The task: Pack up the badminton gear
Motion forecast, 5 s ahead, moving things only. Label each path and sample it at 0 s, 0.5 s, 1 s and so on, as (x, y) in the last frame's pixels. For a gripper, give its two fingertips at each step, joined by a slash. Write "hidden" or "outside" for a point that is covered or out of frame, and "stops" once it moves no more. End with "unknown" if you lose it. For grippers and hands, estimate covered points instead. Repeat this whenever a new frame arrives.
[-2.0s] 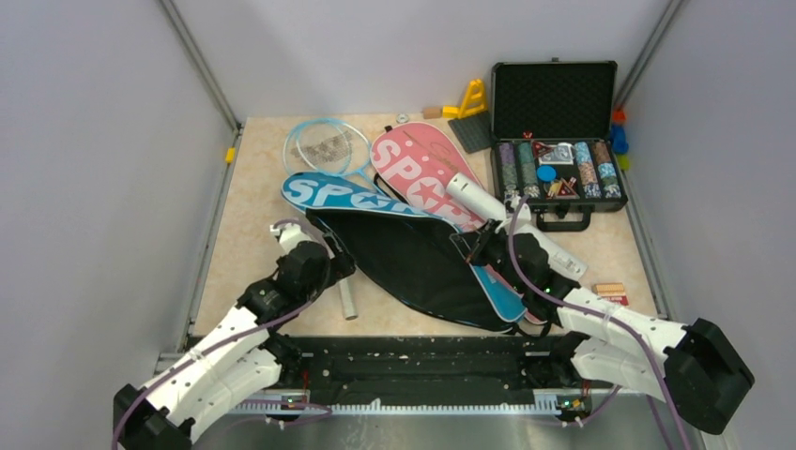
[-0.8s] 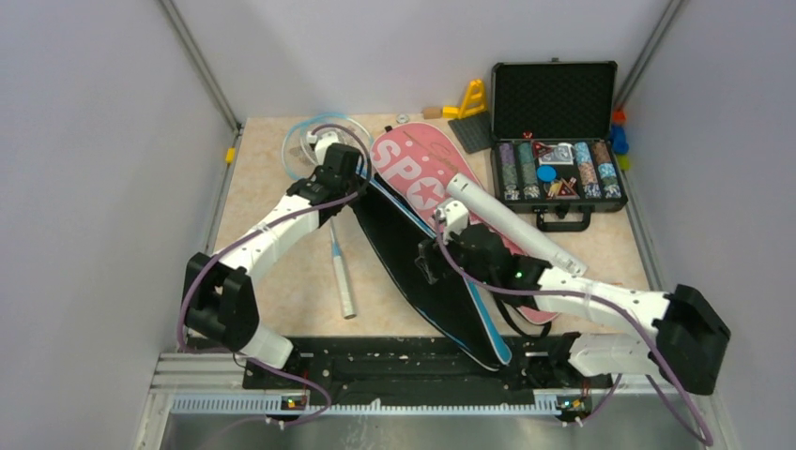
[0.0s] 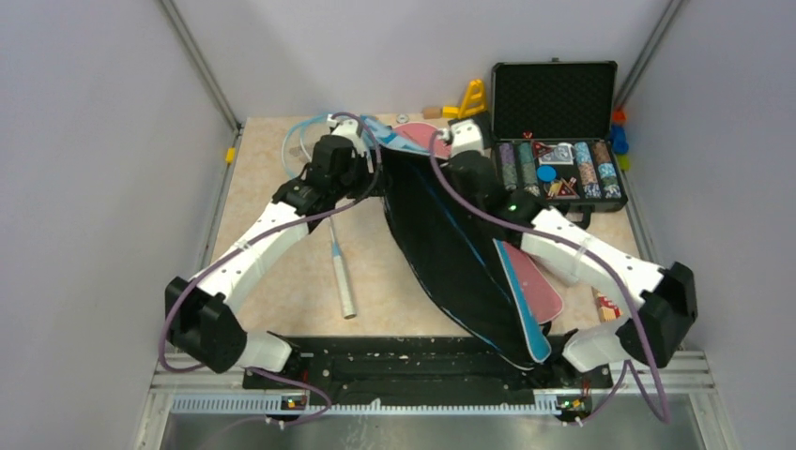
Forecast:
blue racket bag: (454, 236) (513, 218) (504, 232) (502, 236) (503, 236) (494, 230) (468, 214) (452, 197) (453, 188) stops
blue badminton racket: (377, 186) (377, 186) (377, 186) (375, 188) (371, 191) (365, 195) (359, 194) (362, 192) (386, 202) (407, 209) (417, 217)
robot's left gripper: (363, 182)/(389, 180) (362, 186)/(392, 180) (347, 180)/(365, 166) (356, 176)/(368, 165) (363, 176)/(367, 173) (345, 198)/(345, 198) (333, 189)/(333, 189) (359, 191)/(359, 191) (388, 191)/(388, 191) (414, 197)/(414, 197) (424, 201)/(424, 201)
robot's right gripper: (463, 175)/(464, 175) (523, 171)/(524, 171) (507, 183)/(508, 183) (505, 185)/(506, 184) (507, 187)/(508, 187) (510, 186)/(511, 186) (480, 156)/(481, 156) (452, 136)/(452, 136) (456, 116)/(457, 116) (448, 113)/(449, 113) (437, 146)/(438, 146)

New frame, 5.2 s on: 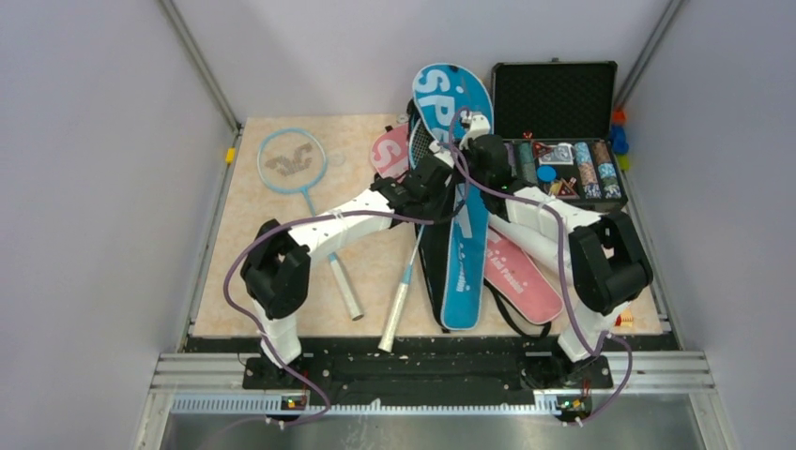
blue racket bag: (454, 189) (446, 197) (441, 200) (438, 204) (430, 207) (406, 182) (395, 168) (404, 192) (406, 207) (393, 205) (365, 201)
blue badminton racket: (422, 221) (411, 222) (409, 221) (410, 221) (408, 220) (389, 208) (378, 198) (386, 200) (387, 202) (377, 201) (362, 204)
robot's left gripper: (434, 211)/(434, 211) (431, 206)/(435, 207) (371, 268)/(400, 275) (388, 283)/(405, 286) (407, 276)/(413, 276) (411, 274)/(418, 273) (386, 249)/(393, 248) (376, 229)/(383, 226) (379, 228)/(386, 226) (364, 228)/(371, 225) (356, 237)/(363, 233)
robot's right gripper: (436, 164)/(436, 164) (423, 176)/(424, 176) (423, 181)/(424, 181) (421, 183)/(422, 183) (413, 196)/(414, 196) (388, 193)/(388, 193) (379, 170)/(381, 171) (393, 241)/(411, 237) (400, 247)/(421, 240) (402, 245)/(402, 245) (370, 243)/(370, 243)

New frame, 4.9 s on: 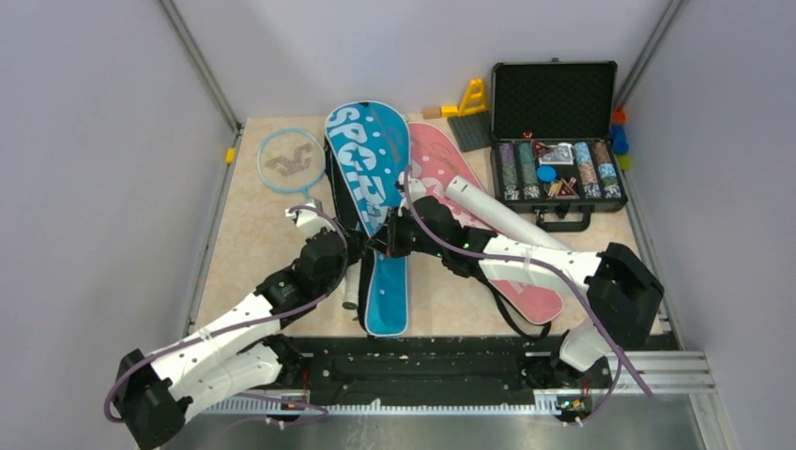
blue racket bag: (369, 205) (353, 189) (358, 229) (389, 225) (392, 225) (395, 226) (398, 226) (399, 226) (387, 204) (375, 189) (372, 186)
blue badminton racket: (362, 204) hidden (352, 224) (382, 215) (386, 215) (388, 215) (391, 215) (392, 215) (379, 193) (369, 179) (367, 178)
blue badminton racket: (315, 214) (315, 214) (315, 214) (315, 214) (315, 214) (315, 214) (315, 214) (312, 216) (305, 237) (321, 273) (338, 275)
robot's left gripper: (354, 234)/(361, 231) (372, 243)/(378, 240) (369, 243)/(391, 232) (355, 234)/(386, 228) (307, 255)/(333, 237) (292, 258)/(312, 239) (311, 223)/(321, 215) (315, 219)/(315, 219) (308, 239)/(308, 239) (321, 271)/(321, 271) (341, 287)/(341, 287)
robot's right gripper: (368, 244)/(368, 244) (376, 243)/(376, 243) (392, 241)/(392, 241) (434, 233)/(435, 233) (438, 244)/(439, 244) (442, 243)/(443, 243) (450, 239)/(451, 239) (452, 237)/(453, 237) (438, 212)/(439, 212) (407, 181)/(408, 181) (405, 183)/(406, 183)

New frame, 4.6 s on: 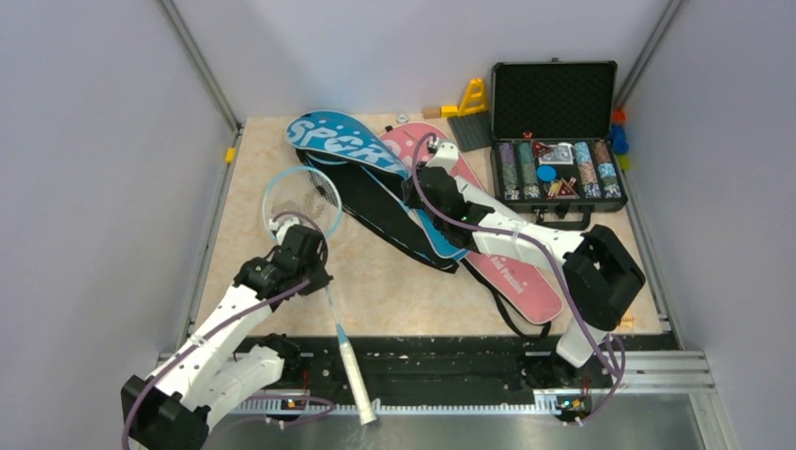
blue racket bag: (372, 185) (372, 187) (371, 191) (367, 199) (369, 201) (374, 205) (378, 207) (378, 209) (379, 210) (381, 215) (386, 229)
blue badminton racket: (367, 177) (367, 178) (366, 184) (362, 199) (367, 203) (372, 206) (376, 208) hidden hidden hidden hidden
blue badminton racket: (325, 281) (342, 273) (355, 253) (364, 212) (368, 211) (373, 212) (376, 213) hidden hidden hidden hidden
robot's left gripper: (326, 279)/(326, 279) (344, 284)/(344, 284) (359, 242)/(359, 242) (362, 197)/(362, 197) (363, 192)/(363, 192) (362, 187)/(362, 187) (346, 217)/(359, 205) (272, 236)/(296, 209) (292, 213)/(311, 189) (325, 196)/(327, 193) (327, 205)/(327, 205)
robot's right gripper: (406, 182)/(407, 182) (404, 183)/(405, 183) (398, 194)/(399, 194) (387, 215)/(388, 215) (389, 225)/(389, 225) (384, 238)/(385, 238) (400, 247)/(401, 247) (393, 263)/(405, 255) (412, 277)/(432, 258) (416, 282)/(437, 264) (400, 278)/(414, 253)

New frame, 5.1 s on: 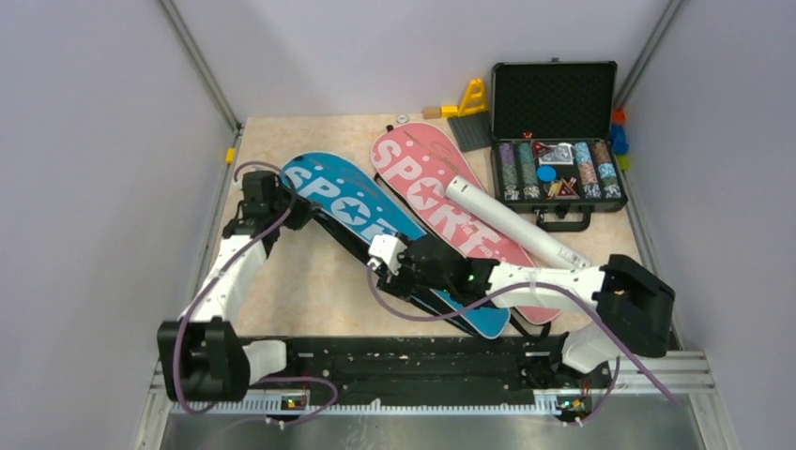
blue racket bag: (382, 236) (376, 262) (381, 227) (432, 225) (473, 229) (479, 233) (480, 237) (490, 220) (499, 210) (503, 219) (506, 222)
blue badminton racket: hidden (367, 257) (374, 220) (417, 217) (453, 220) (464, 226) (465, 230) (478, 210) (488, 195) hidden hidden
blue badminton racket: hidden (367, 260) (374, 223) (417, 219) (453, 221) (464, 227) (465, 232) (478, 212) (488, 196) hidden hidden
robot's left gripper: (319, 205)/(319, 205) (306, 229)/(306, 229) (294, 207)/(317, 188) (295, 161)/(328, 173) (356, 158)/(369, 199) (350, 219)/(352, 256) (355, 226)/(358, 259) (358, 214)/(362, 224) (366, 229)/(366, 230) (378, 246)/(378, 247) (379, 244)/(379, 245)
robot's right gripper: (385, 282)/(395, 253) (383, 251)/(384, 249) (386, 204)/(387, 203) (433, 179)/(433, 178) (471, 187)/(471, 186) (479, 201)/(478, 200) (478, 203)/(478, 202) (477, 204)/(477, 203) (471, 182)/(491, 163) (451, 197)/(471, 185) (427, 234)/(443, 222)

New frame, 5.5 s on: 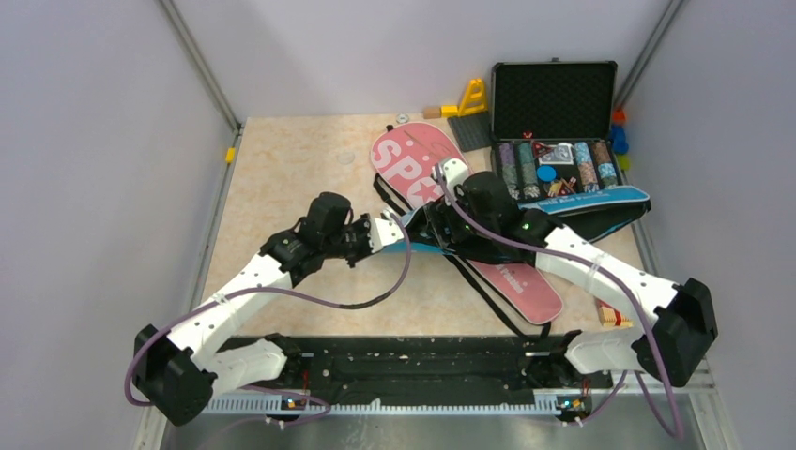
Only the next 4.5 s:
blue racket bag: (510, 225) (510, 225) (510, 225) (509, 225) (508, 225) (507, 226) (500, 228) (483, 229) (464, 219) (472, 218)
robot's left gripper: (380, 244)/(380, 245) (379, 243)/(380, 244) (380, 244)/(380, 245) (379, 246)/(379, 247) (380, 246)/(380, 247) (380, 244)/(381, 245) (373, 242)/(373, 244) (362, 242)/(362, 243) (343, 244)/(344, 245) (345, 244)/(346, 246)
robot's right gripper: (427, 229)/(447, 214) (438, 222)/(454, 209) (431, 231)/(444, 224) (405, 241)/(415, 232) (397, 242)/(407, 232) (405, 233)/(406, 233) (428, 234)/(429, 234) (477, 233)/(478, 233) (539, 216)/(542, 216) (438, 240)/(455, 229)

